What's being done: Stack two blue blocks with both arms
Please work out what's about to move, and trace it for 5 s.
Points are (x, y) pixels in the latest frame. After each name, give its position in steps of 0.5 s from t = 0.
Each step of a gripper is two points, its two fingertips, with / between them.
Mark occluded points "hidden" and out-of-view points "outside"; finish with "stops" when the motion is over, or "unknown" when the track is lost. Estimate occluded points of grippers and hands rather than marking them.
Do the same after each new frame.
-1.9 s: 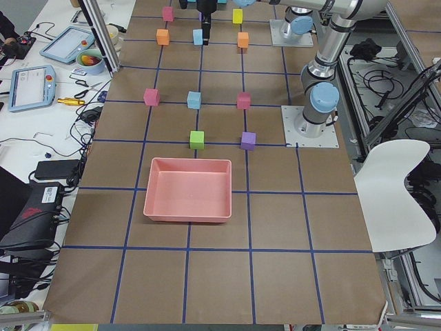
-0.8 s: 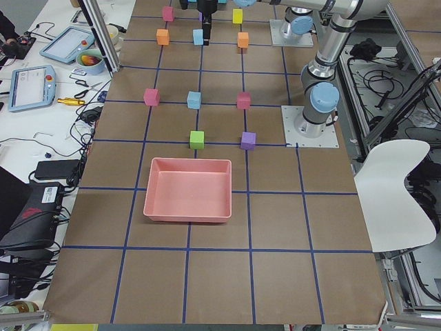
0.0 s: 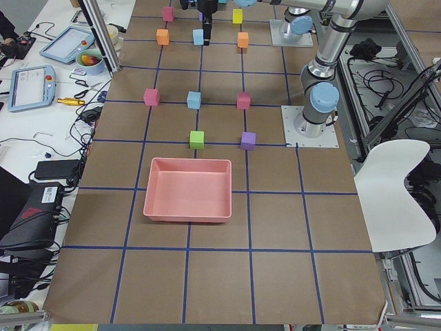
light blue block: (198, 37) (198, 37) (198, 37) (198, 37) (196, 37) (186, 40) (175, 43) (166, 47) (165, 56) (164, 64) (163, 66)
light blue block: (194, 100) (194, 100) (194, 100) (194, 100) (194, 100) (194, 100) (194, 100) (194, 100) (194, 101) (193, 101) (186, 94)
left gripper: (193, 7)/(194, 4) (193, 23)/(194, 19) (194, 30)/(195, 25) (195, 36)/(196, 30) (194, 41)/(195, 35) (183, 44)/(185, 38) (173, 47)/(175, 41) (164, 51)/(166, 45) (163, 59)/(165, 52) (161, 67)/(164, 60) (162, 54)/(164, 48)
right gripper: (207, 46)/(207, 40) (207, 46)/(207, 40) (207, 48)/(207, 42) (206, 51)/(206, 45) (205, 57)/(205, 50) (200, 73)/(201, 67) (196, 90)/(197, 83) (192, 103)/(193, 96) (193, 104)/(193, 97) (194, 106)/(192, 98) (187, 98)/(185, 91)

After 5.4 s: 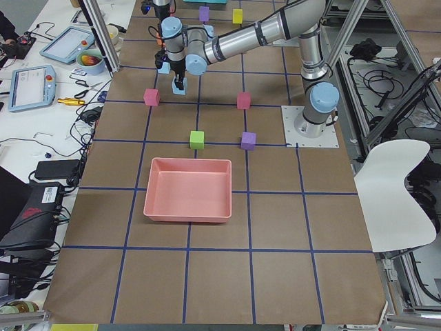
light blue block: (179, 85) (170, 71) (163, 58) stops
right gripper: (181, 90)/(178, 83) (172, 76)/(170, 69) (164, 63)/(162, 56) (163, 59)/(161, 52) (163, 60)/(161, 53) (164, 61)/(161, 54) (164, 61)/(161, 54) (163, 59)/(160, 52) (168, 54)/(165, 47) (177, 47)/(172, 41) (190, 48)/(186, 42)

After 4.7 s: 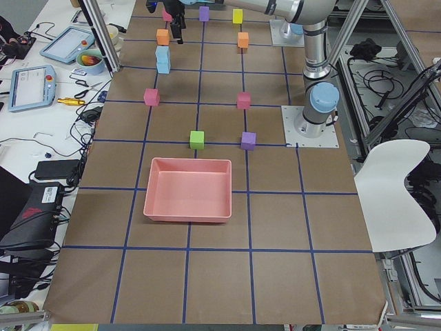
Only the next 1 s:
right gripper: (181, 44)/(175, 38) (199, 51)/(197, 45) (204, 55)/(203, 48)

